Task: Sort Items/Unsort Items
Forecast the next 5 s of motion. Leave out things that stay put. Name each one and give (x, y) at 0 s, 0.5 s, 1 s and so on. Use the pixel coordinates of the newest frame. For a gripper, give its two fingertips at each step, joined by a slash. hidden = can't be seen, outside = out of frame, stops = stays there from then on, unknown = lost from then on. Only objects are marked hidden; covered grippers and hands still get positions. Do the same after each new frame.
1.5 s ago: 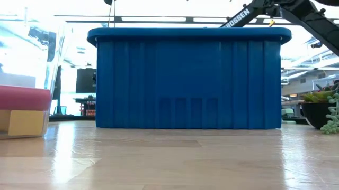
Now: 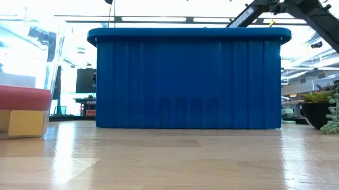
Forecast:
black robot gripper: (175, 106)/(180, 106) (141, 62)/(147, 62) outside outside outside outside (58, 3)/(66, 2) (129, 16)/(135, 13) (175, 50)/(185, 50) (175, 80)/(185, 80) (180, 99)/(190, 99)

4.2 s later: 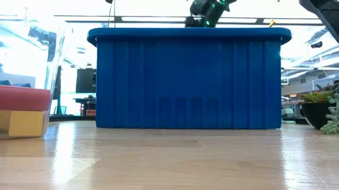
dark teal block: hidden hidden hidden hidden hidden hidden hidden hidden hidden (39, 58) (39, 76)
black robot gripper: (175, 66)/(185, 66) (175, 90)/(185, 90) (183, 106)/(193, 106) (185, 108)/(192, 108) (185, 108)/(191, 108) (167, 87)/(172, 87) (151, 42)/(156, 42) outside outside outside outside

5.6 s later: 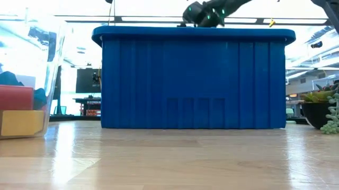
black robot gripper: (167, 63)/(177, 63) (169, 84)/(180, 84) (177, 103)/(188, 103) (183, 108)/(193, 108) (183, 108)/(193, 108) (183, 108)/(193, 108) (183, 108)/(193, 108) (183, 108)/(193, 108) (183, 108)/(193, 108) stops

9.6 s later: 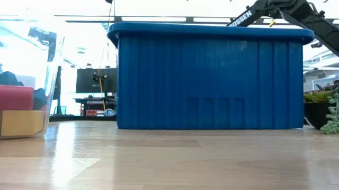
black robot gripper: (183, 103)/(193, 103) (188, 108)/(199, 108) (188, 108)/(199, 108) (188, 108)/(199, 108) (188, 106)/(199, 106) (188, 104)/(199, 104) (190, 105)/(200, 105) (193, 107)/(201, 107) (195, 108)/(201, 108) (183, 94)/(188, 94) (154, 58)/(159, 58)

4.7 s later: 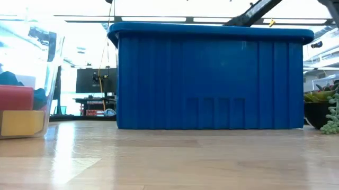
black robot gripper: (175, 84)/(180, 84) (140, 40)/(146, 40) outside outside (45, 0)/(53, 0) (88, 3)/(93, 0) (145, 15)/(145, 5) (180, 13)/(183, 16) (185, 61)/(196, 61) (187, 89)/(198, 89) (190, 106)/(201, 106)

